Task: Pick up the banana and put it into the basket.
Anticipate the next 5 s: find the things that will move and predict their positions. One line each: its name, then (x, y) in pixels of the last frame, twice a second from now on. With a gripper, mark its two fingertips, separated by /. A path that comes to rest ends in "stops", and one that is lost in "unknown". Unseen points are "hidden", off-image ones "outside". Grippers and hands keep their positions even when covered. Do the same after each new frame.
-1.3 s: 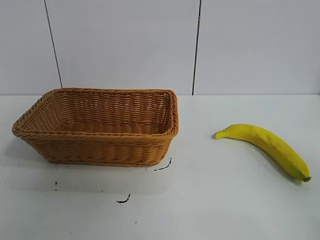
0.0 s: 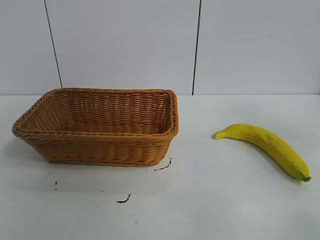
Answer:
yellow banana: (268, 145) (268, 145) (268, 145) (268, 145) (268, 145) (268, 145) (270, 136) (269, 91) (254, 54) (187, 53) (125, 74)
black robot gripper: outside outside (298, 91)/(319, 79) (270, 91)/(307, 78) (260, 125)/(295, 111) (253, 156)/(285, 144) (263, 150)/(286, 137) (267, 102)/(285, 91) (252, 66)/(270, 55) (188, 67)/(203, 55) (129, 87)/(136, 76)

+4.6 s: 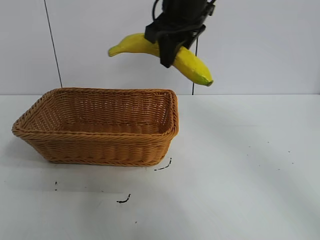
yellow banana: (165, 53) (111, 82) (108, 103) (110, 120) (115, 127) stops
black robot gripper: (166, 67)/(180, 56) (116, 95)/(121, 84) (108, 115)/(116, 105) (104, 124)/(112, 113) (132, 109)/(144, 98) (188, 84)/(215, 77) (241, 67)/(275, 63) (287, 76)/(303, 72) (314, 81)/(319, 77) outside outside

